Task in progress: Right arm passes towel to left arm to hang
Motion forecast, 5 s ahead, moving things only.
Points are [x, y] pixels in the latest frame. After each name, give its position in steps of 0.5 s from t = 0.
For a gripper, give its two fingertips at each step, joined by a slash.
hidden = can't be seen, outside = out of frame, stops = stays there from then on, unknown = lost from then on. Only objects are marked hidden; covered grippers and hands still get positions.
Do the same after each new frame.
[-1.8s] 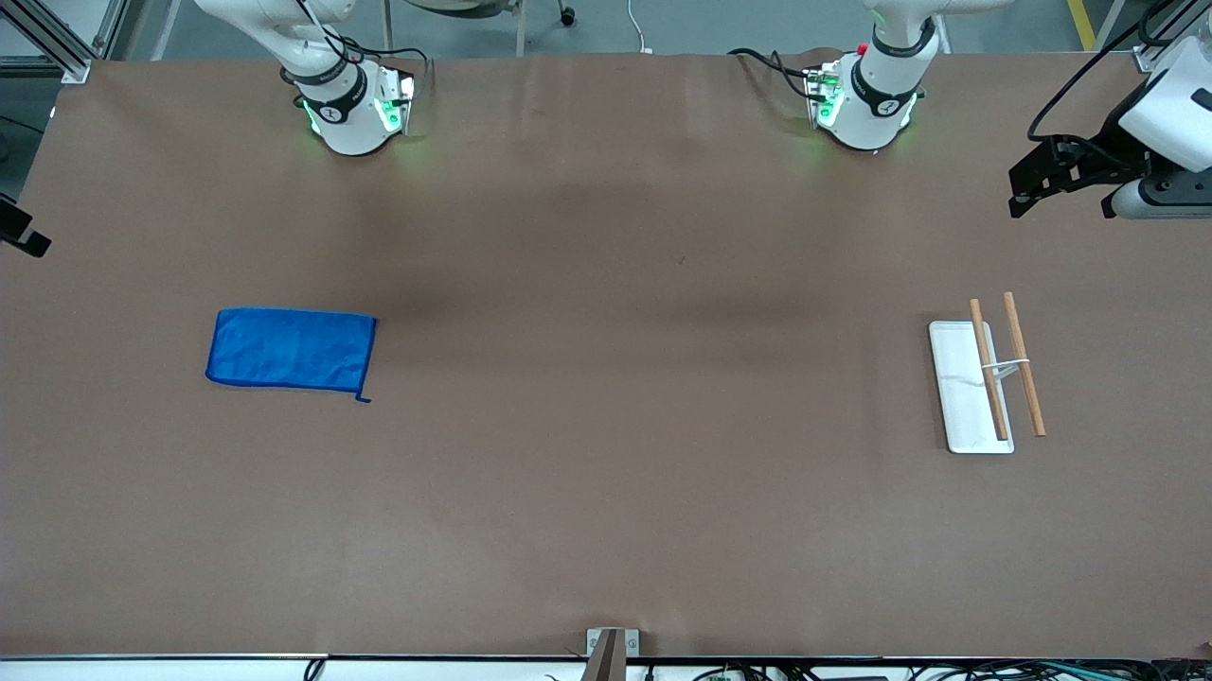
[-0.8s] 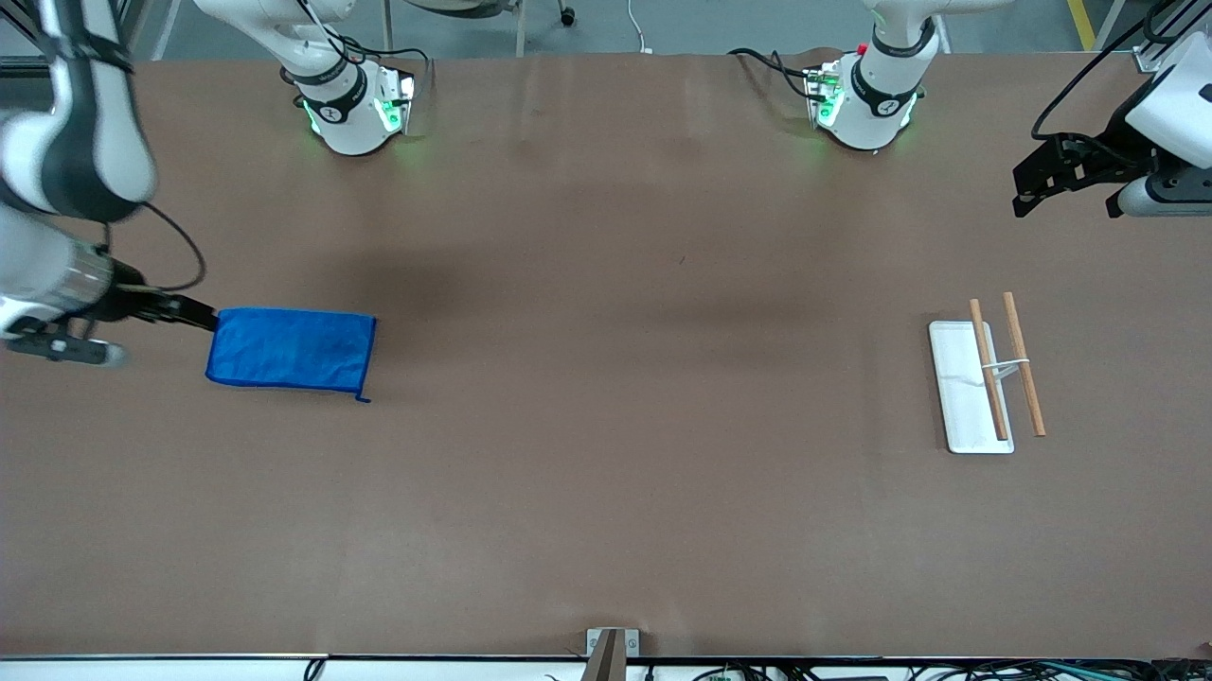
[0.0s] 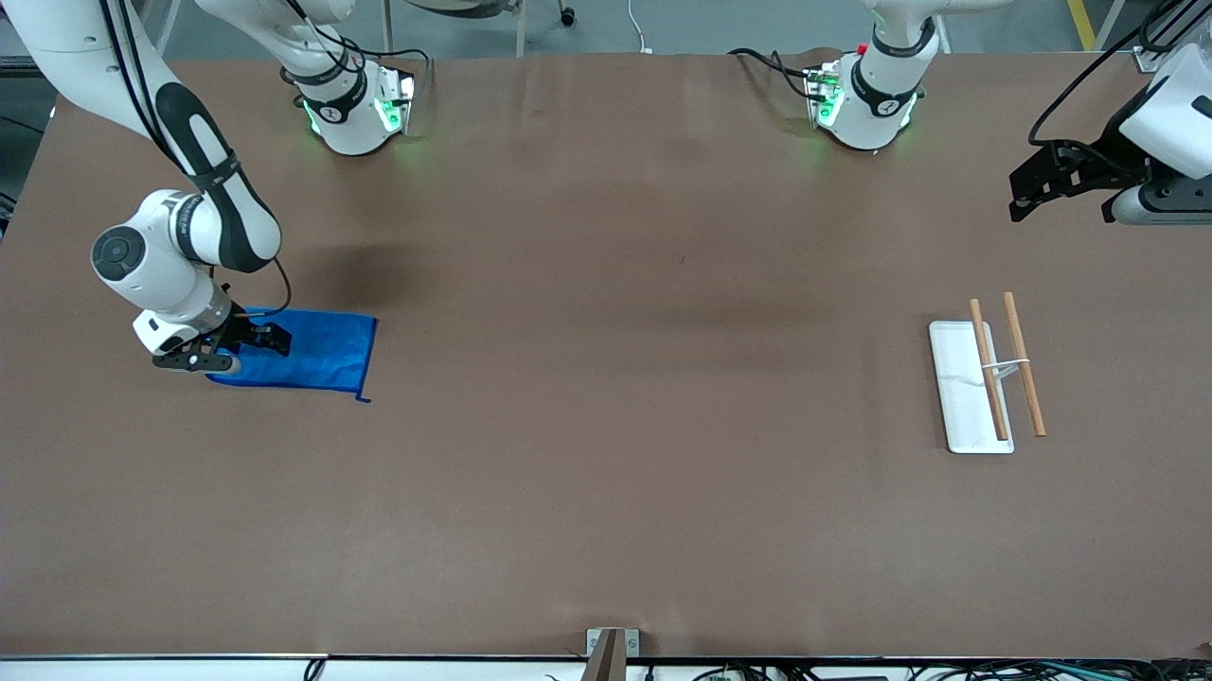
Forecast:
blue towel: [292, 350] [292, 350] [294, 351] [303, 352] [318, 352] [374, 346] [516, 314] [612, 257] [651, 222] [667, 212] [670, 215]
robot's left gripper: [1015, 215]/[1100, 216] [1015, 215]/[1100, 216] [1015, 215]/[1100, 216] [1014, 215]/[1099, 216] [1012, 215]/[1096, 217] [954, 236]/[1012, 252] [864, 300]/[889, 316] [808, 309]/[799, 315] [761, 308]/[733, 311] [742, 270]/[705, 275] [731, 247]/[693, 259]
robot's right gripper: [234, 351]/[281, 353] [247, 348]/[290, 349] [261, 353]/[284, 354] [272, 346]/[275, 346] [240, 335]/[243, 335] [354, 345]/[357, 344] [494, 307]/[496, 306] [603, 236]/[604, 235] [646, 207]/[647, 206] [661, 200]/[661, 199] [661, 201]/[661, 200]

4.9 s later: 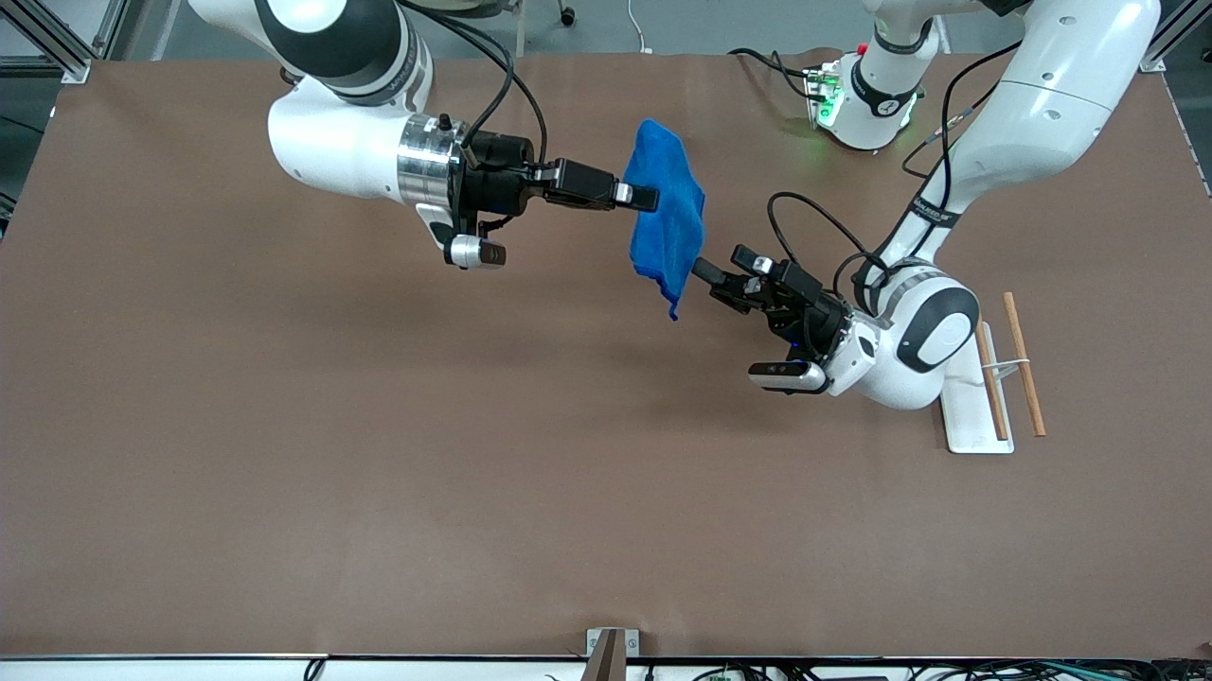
blue towel: [669, 214] [674, 219] [679, 224] [690, 239] [720, 274] [802, 315] [884, 356] [951, 358] [998, 354] [1017, 356] [1026, 358]
robot's left gripper: [733, 250]/[696, 261] [717, 231]/[686, 243] [713, 232]/[698, 238] [737, 240]/[735, 241] [792, 260]/[791, 261] [845, 298]/[846, 298] [916, 330]/[917, 329] [983, 336]/[985, 336] [1061, 332]/[1063, 332] [1094, 345]/[1096, 345] [1111, 355]/[1112, 355]
robot's right gripper: [661, 201]/[661, 200] [661, 201]/[661, 201] [661, 203]/[661, 203] [661, 204]/[661, 203] [617, 253]/[622, 247] [485, 324]/[508, 316] [269, 349]/[311, 350] [68, 303]/[128, 314] outside/[43, 234] outside/[62, 238] outside/[32, 233]

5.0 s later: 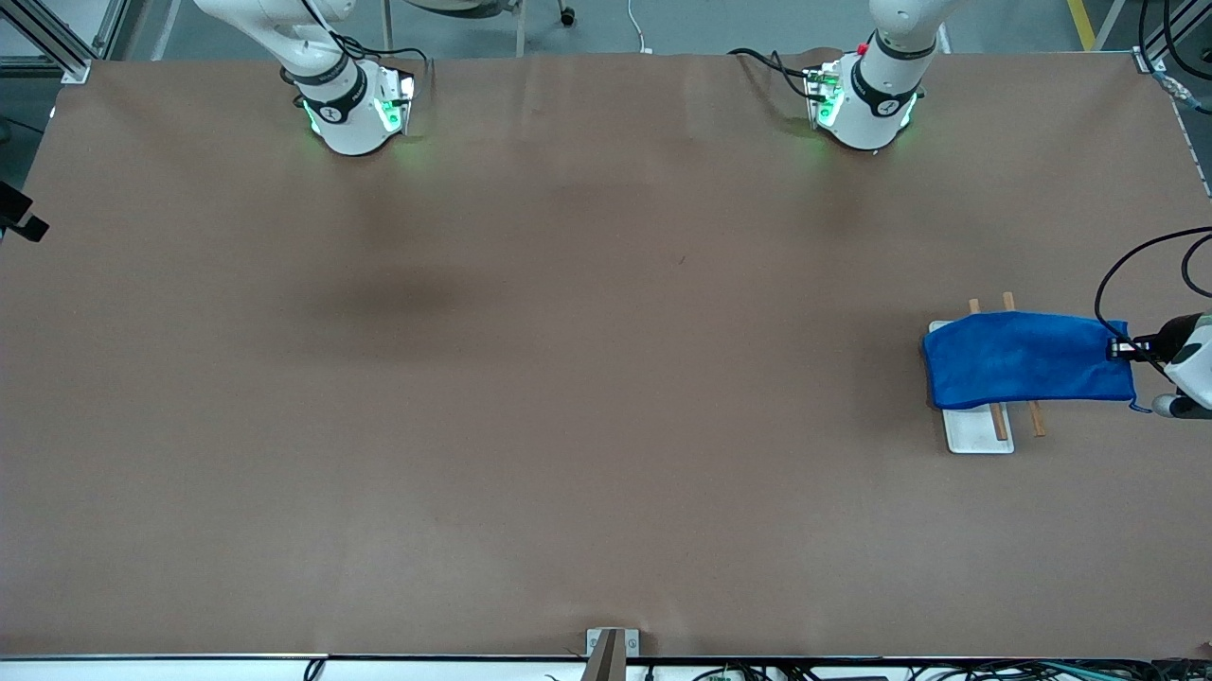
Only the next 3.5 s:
blue towel: [1026, 358] [1010, 359] [986, 361] stops
robot's left gripper: [1111, 355]/[1112, 355] [1106, 359]/[1110, 359] [1086, 361]/[1125, 361] [1116, 356]/[1178, 348] [1108, 307]/[1187, 298] [1114, 249]/[1202, 243] [1048, 215]/[1135, 214] [1015, 195]/[1097, 196]

